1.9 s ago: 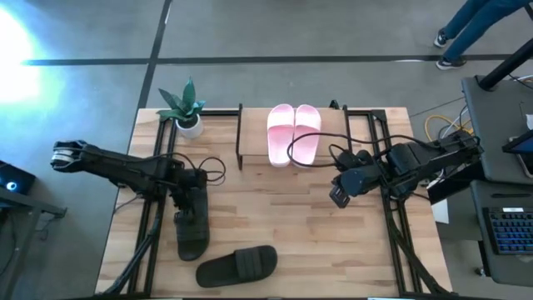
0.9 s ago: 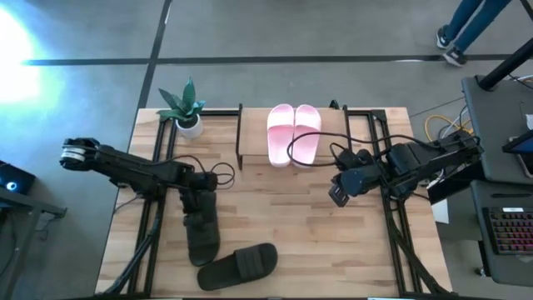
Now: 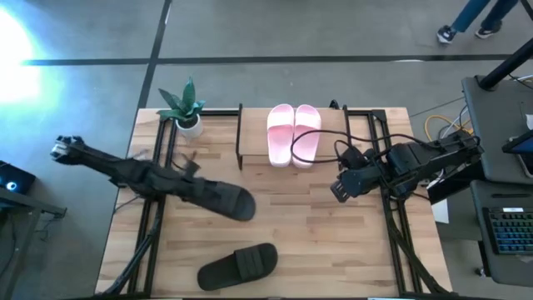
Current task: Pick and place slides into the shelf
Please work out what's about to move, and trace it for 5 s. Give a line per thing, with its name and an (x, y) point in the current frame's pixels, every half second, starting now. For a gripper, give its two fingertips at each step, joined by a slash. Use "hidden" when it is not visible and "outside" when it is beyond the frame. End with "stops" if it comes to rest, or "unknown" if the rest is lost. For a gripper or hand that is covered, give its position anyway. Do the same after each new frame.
black slide sandal: (217, 197) (230, 203) (251, 208) (255, 215) (247, 218) (244, 213) (244, 213) (247, 214) (253, 216) (260, 219) (261, 219)
robot's left gripper: (220, 194)/(220, 194) (236, 198)/(236, 198) (257, 206)/(258, 206) (262, 215)/(264, 213) (250, 212)/(250, 214) (238, 205)/(241, 208) (225, 195)/(225, 196) (225, 184)/(225, 184) (221, 191)/(221, 192) (225, 224)/(225, 225) (221, 225)/(221, 226)
robot's right gripper: (338, 177)/(340, 175) (340, 175)/(342, 173) (341, 175)/(343, 174) (341, 175)/(343, 174) (341, 175)/(343, 174) (340, 175)/(342, 174) (337, 190)/(337, 190) (332, 198)/(332, 198) (332, 203)/(332, 203) (336, 210)/(336, 210) (326, 233)/(326, 233)

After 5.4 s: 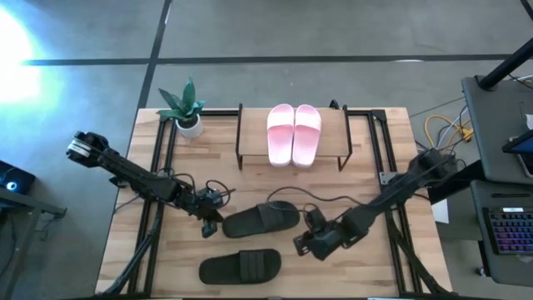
black slide sandal: (261, 219) (265, 214) (268, 208) (268, 203) (268, 201) (271, 200) (279, 199) stops
robot's left gripper: (224, 219)/(224, 220) (221, 220)/(221, 220) (242, 228)/(242, 229) (255, 230)/(255, 231) (250, 214)/(250, 214) (253, 198)/(253, 198) (267, 195)/(267, 196) (257, 199)/(257, 199) (254, 230)/(254, 230) (273, 240)/(273, 240) (280, 244)/(280, 244)
robot's right gripper: (301, 241)/(301, 241) (283, 235)/(283, 235) (290, 200)/(290, 200) (300, 189)/(300, 189) (303, 198)/(303, 198) (310, 209)/(310, 209) (315, 211)/(315, 211) (317, 211)/(317, 211) (323, 224)/(323, 224) (325, 228)/(325, 228) (335, 233)/(335, 233)

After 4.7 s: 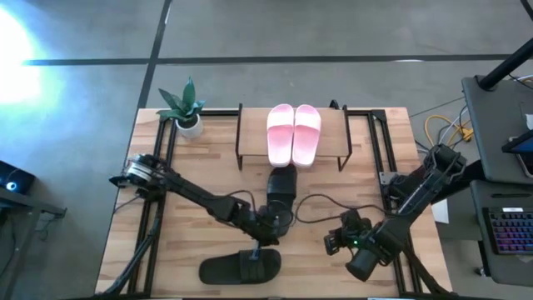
black slide sandal: (281, 200) (281, 193) (281, 177) (280, 164) (279, 153) stops
robot's left gripper: (278, 242)/(278, 242) (284, 239)/(284, 239) (286, 206)/(286, 206) (287, 179)/(287, 179) (281, 203)/(281, 203) (249, 179)/(249, 179) (228, 145)/(228, 145) (235, 147)/(235, 147) (245, 151)/(245, 151) (244, 154)/(244, 154) (228, 153)/(228, 153)
robot's right gripper: (330, 232)/(330, 232) (336, 231)/(336, 231) (337, 231)/(337, 231) (337, 230)/(337, 230) (338, 229)/(338, 229) (338, 229)/(338, 229) (338, 226)/(338, 226) (338, 226)/(338, 226) (338, 227)/(338, 227) (342, 225)/(342, 225) (360, 194)/(360, 194)

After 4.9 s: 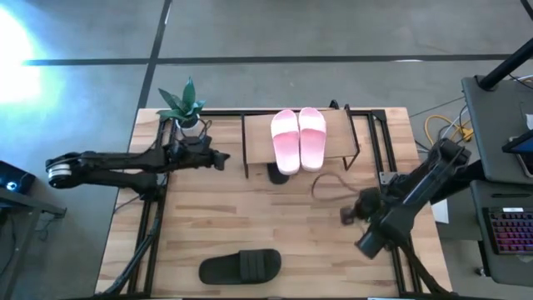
black slide sandal: (241, 268) (241, 268) (241, 268) (241, 268) (241, 268) (241, 268) (241, 268) (241, 268) (241, 268) (241, 268) (254, 266)
robot's left gripper: (229, 155)/(229, 155) (226, 151)/(226, 151) (228, 153)/(228, 153) (229, 154)/(229, 154) (229, 154)/(229, 154) (229, 154)/(229, 154) (228, 196)/(228, 196) (220, 232)/(220, 232) (225, 256)/(228, 258) (190, 279)/(190, 279) (211, 266)/(211, 266)
robot's right gripper: (356, 204)/(356, 204) (371, 165)/(371, 165) (378, 146)/(378, 146) (366, 144)/(366, 144) (355, 147)/(355, 147) (358, 151)/(358, 151) (355, 178)/(355, 178) (363, 202)/(363, 202) (362, 211)/(367, 209) stops

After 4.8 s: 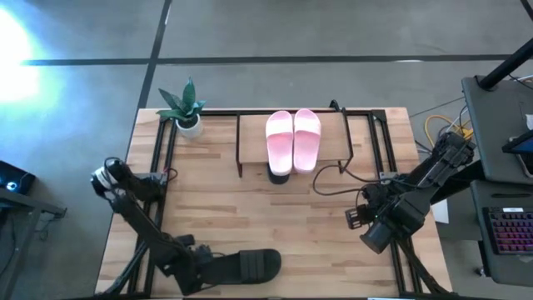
black slide sandal: (241, 268) (275, 264) (295, 262) (294, 259) (293, 257) (293, 256) (293, 256) (297, 254) (301, 252) stops
robot's left gripper: (200, 268)/(200, 268) (244, 263)/(244, 263) (245, 249)/(245, 249) (245, 245)/(245, 245) (252, 242)/(252, 242) (246, 242)/(246, 242) (248, 257)/(248, 257) (265, 275)/(265, 275) (272, 268)/(272, 268) (245, 251)/(245, 251) (229, 248)/(229, 248)
robot's right gripper: (361, 210)/(366, 208) (363, 211)/(368, 209) (362, 250)/(365, 248) (336, 284)/(337, 284) (321, 289)/(323, 288) (334, 241)/(335, 240) (332, 253)/(333, 253) (327, 259)/(329, 259) (314, 262)/(317, 260) (306, 268)/(312, 258) (304, 267)/(308, 256)

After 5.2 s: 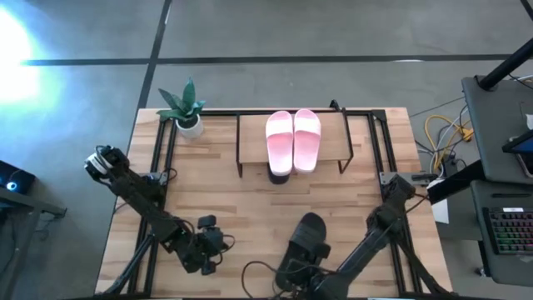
black slide sandal: (301, 252) (301, 250) (301, 250) (308, 229) (315, 208) (318, 203) (317, 208) (317, 208) (317, 208) (316, 205) (313, 199)
robot's right gripper: (299, 265)/(304, 254) (297, 256)/(302, 246) (305, 249)/(309, 240) (313, 226)/(314, 225) (323, 188)/(323, 188) (323, 188)/(324, 185) (322, 196)/(325, 188) (333, 211)/(339, 203) (348, 246)/(349, 246) (338, 244)/(338, 244) (322, 220)/(322, 220)

